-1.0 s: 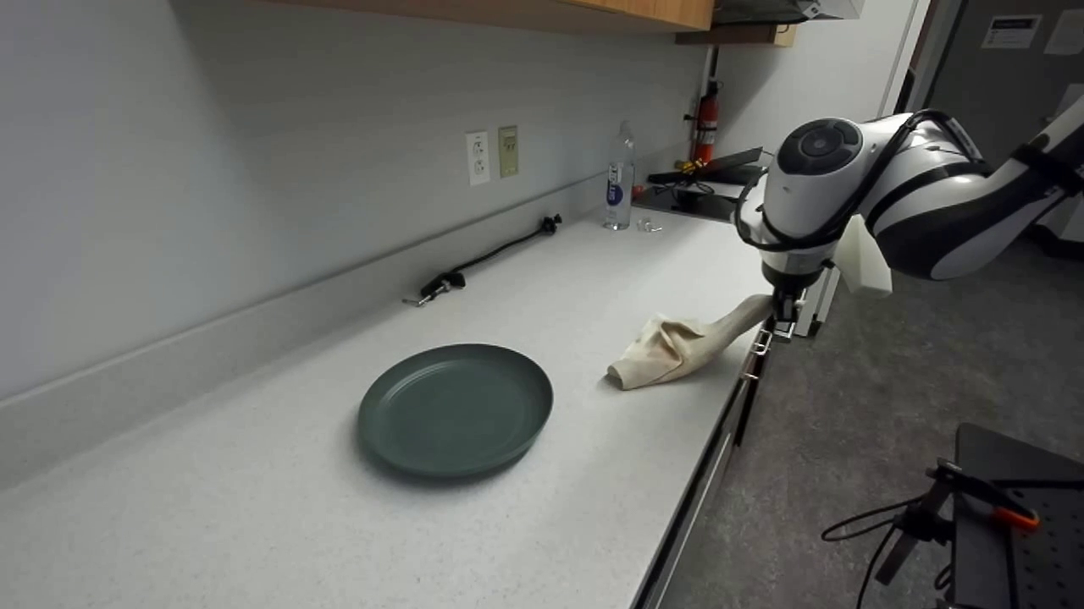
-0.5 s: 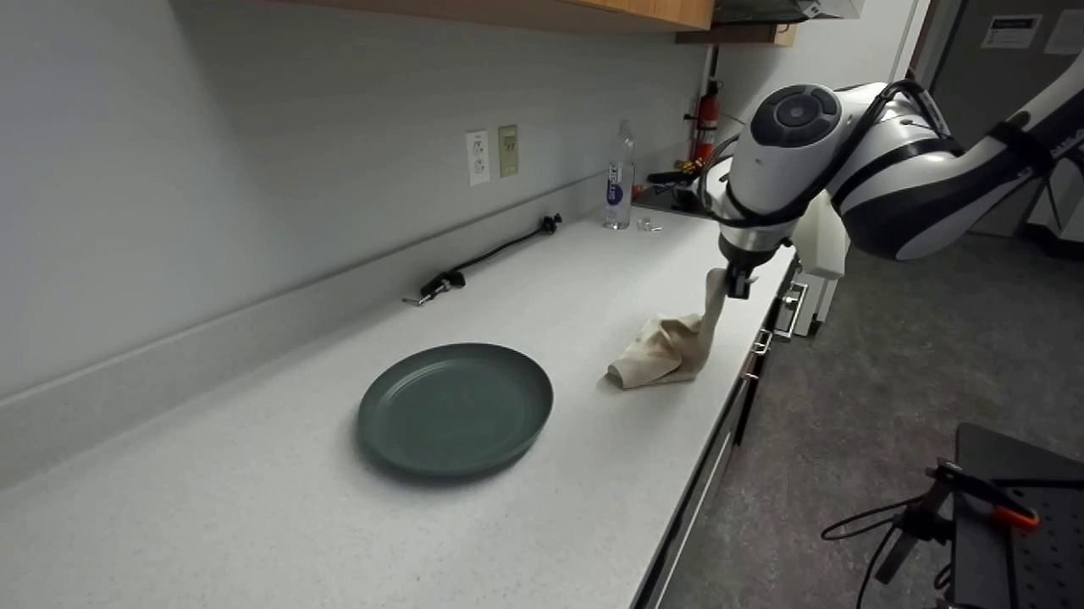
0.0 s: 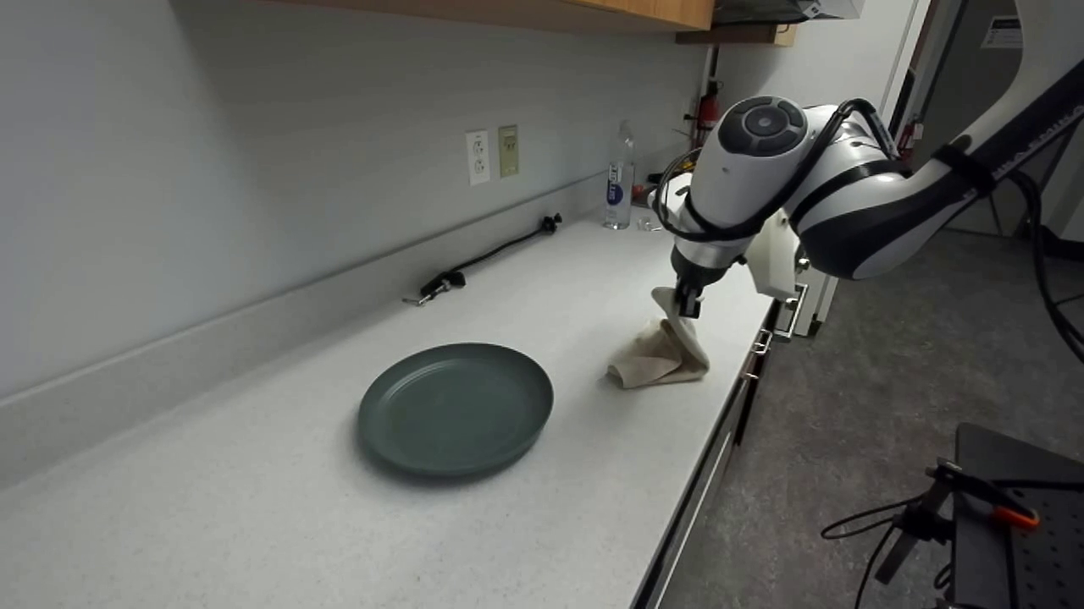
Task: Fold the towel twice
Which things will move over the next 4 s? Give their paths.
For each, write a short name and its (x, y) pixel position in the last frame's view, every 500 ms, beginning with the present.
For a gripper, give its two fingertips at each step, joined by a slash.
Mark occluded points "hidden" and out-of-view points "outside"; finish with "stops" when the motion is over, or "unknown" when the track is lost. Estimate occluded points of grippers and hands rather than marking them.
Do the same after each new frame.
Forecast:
gripper: (676, 303)/(676, 305) (656, 339)/(656, 341) (637, 332)/(637, 345) (636, 314)/(638, 355) (651, 292)/(649, 340) (680, 261)/(669, 305) (702, 244)/(682, 281) (711, 221)/(688, 255) (707, 232)/(680, 259)

